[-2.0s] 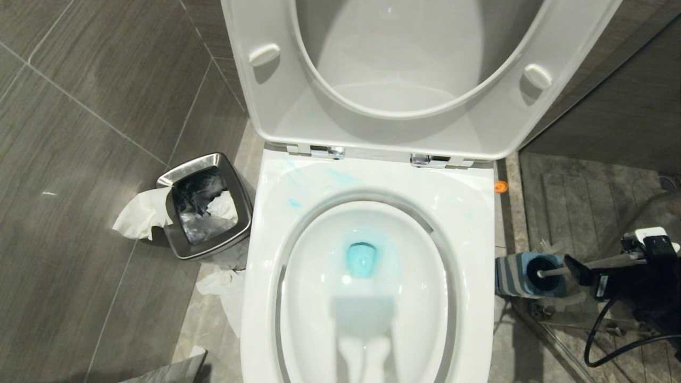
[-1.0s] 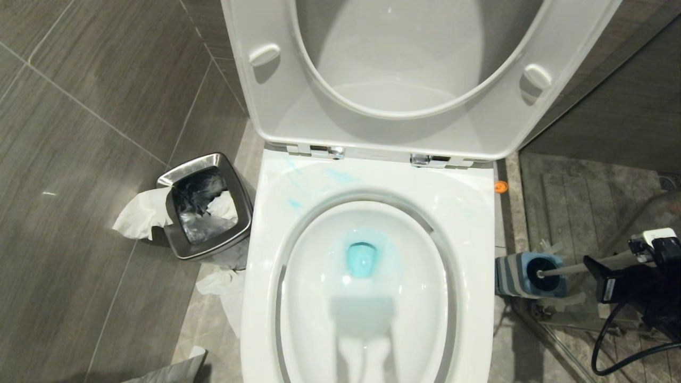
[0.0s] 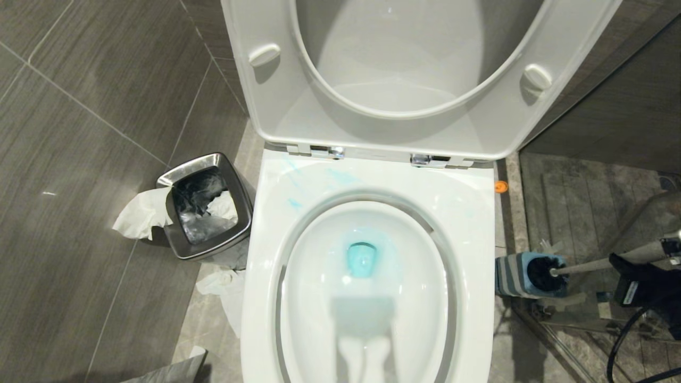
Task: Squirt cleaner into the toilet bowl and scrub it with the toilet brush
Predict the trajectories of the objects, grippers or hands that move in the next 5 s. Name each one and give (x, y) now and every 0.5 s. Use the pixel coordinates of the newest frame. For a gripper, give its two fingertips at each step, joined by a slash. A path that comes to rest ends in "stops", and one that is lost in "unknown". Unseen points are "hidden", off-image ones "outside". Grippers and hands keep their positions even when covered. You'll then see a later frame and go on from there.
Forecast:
toilet brush with white handle and dark bristles: (596, 263) (604, 244) (619, 225) (629, 257) (636, 277) (632, 246) (614, 221) (618, 219) (625, 221) (632, 222) (632, 221)
robot's right gripper: (617, 258)/(626, 258) (660, 219)/(670, 219) outside outside outside outside outside outside outside outside outside

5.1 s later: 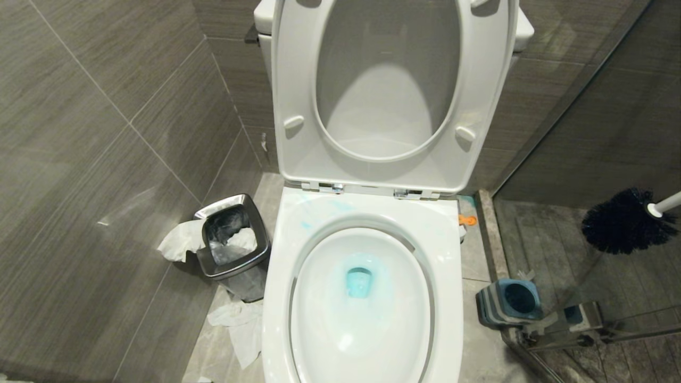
toilet brush with white handle and dark bristles: (632, 220) (619, 221) (599, 216) (546, 145) (438, 167) (395, 226) (373, 254) (365, 265) (365, 255) (375, 227) (370, 242)
robot's right gripper: outside outside outside (576, 91)/(586, 91) (446, 132)/(455, 131) (397, 192)/(405, 191) (375, 222)/(382, 222) (365, 234)/(371, 234) (363, 222)/(370, 221) (374, 198)/(381, 197) (361, 214)/(368, 213)

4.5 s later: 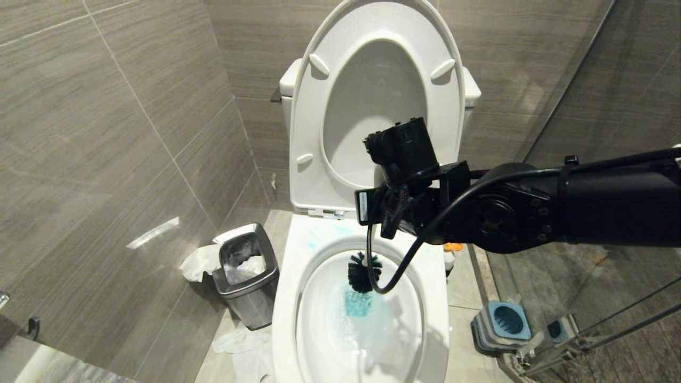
toilet brush with white handle and dark bristles: (376, 226) (370, 241) (365, 256) (361, 266) (361, 257) (362, 249) (368, 267) (374, 285) (384, 287) (378, 258) (354, 264)
robot's right gripper: (374, 197)/(381, 196) (362, 212)/(368, 211) (355, 237)/(360, 236) (359, 229)/(365, 229) (366, 222)/(372, 222) (360, 219)/(365, 219) (334, 237)/(340, 237) (354, 276)/(361, 275) (389, 253)/(396, 253) (382, 227)/(388, 227) (353, 233)/(359, 232)

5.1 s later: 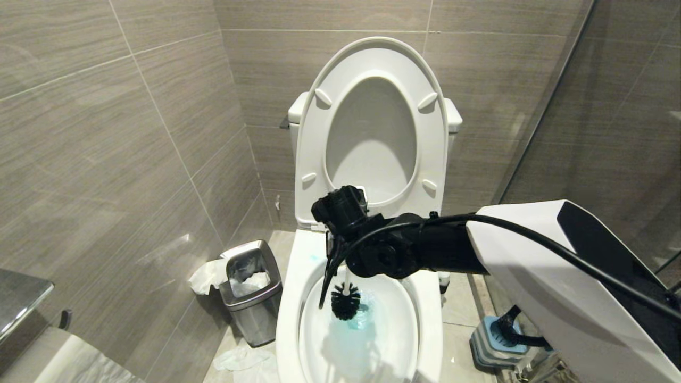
toilet brush with white handle and dark bristles: (350, 265) (358, 295) (356, 287) (353, 276) (350, 274) (366, 294) (396, 280) (364, 270) (357, 281) (368, 298) (366, 271)
robot's right gripper: (350, 235)/(356, 235) (357, 263)/(363, 263) (395, 253)/(402, 254) (383, 228)/(390, 229) (352, 243)/(358, 243) (369, 265)/(376, 265) (402, 247)/(409, 247) (374, 226)/(380, 226) (337, 250)/(343, 249) (375, 268)/(382, 267) (393, 238)/(400, 237)

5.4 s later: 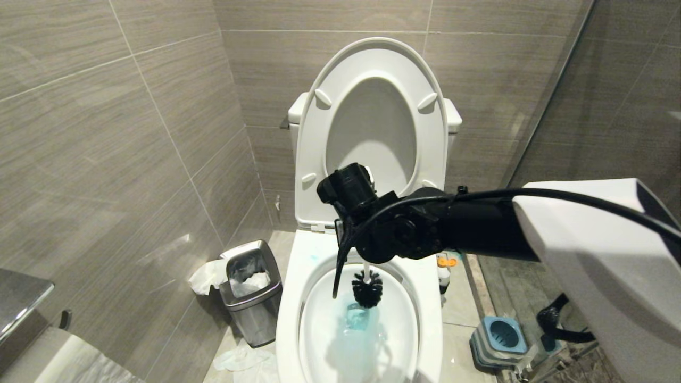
toilet brush with white handle and dark bristles: (365, 249) (327, 282) (343, 274) (349, 278) (355, 270) (360, 255) (361, 263) (361, 245) (357, 266) (363, 260) (370, 250)
robot's right gripper: (363, 224)/(369, 223) (321, 256)/(328, 254) (339, 249)/(345, 248) (352, 261)/(358, 261) (352, 238)/(358, 237) (366, 226)/(372, 225) (362, 237)/(367, 237) (360, 219)/(366, 218) (356, 238)/(361, 238) (355, 246)/(360, 246) (369, 223)/(376, 223)

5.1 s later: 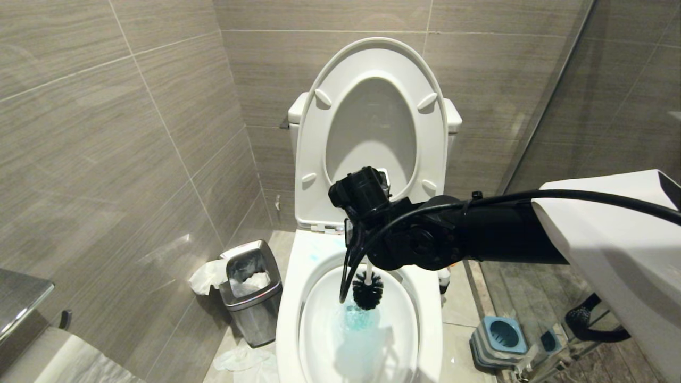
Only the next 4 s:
toilet brush with white handle and dark bristles: (371, 249) (370, 254) (358, 260) (337, 278) (364, 302) (369, 279) (360, 247) (327, 270) (334, 300)
robot's right gripper: (371, 223)/(377, 223) (371, 227)/(377, 227) (360, 233)/(365, 233) (336, 251)/(342, 250) (359, 282)/(365, 281) (384, 247)/(390, 247) (358, 220)/(364, 220) (321, 246)/(327, 245) (342, 281)/(349, 280)

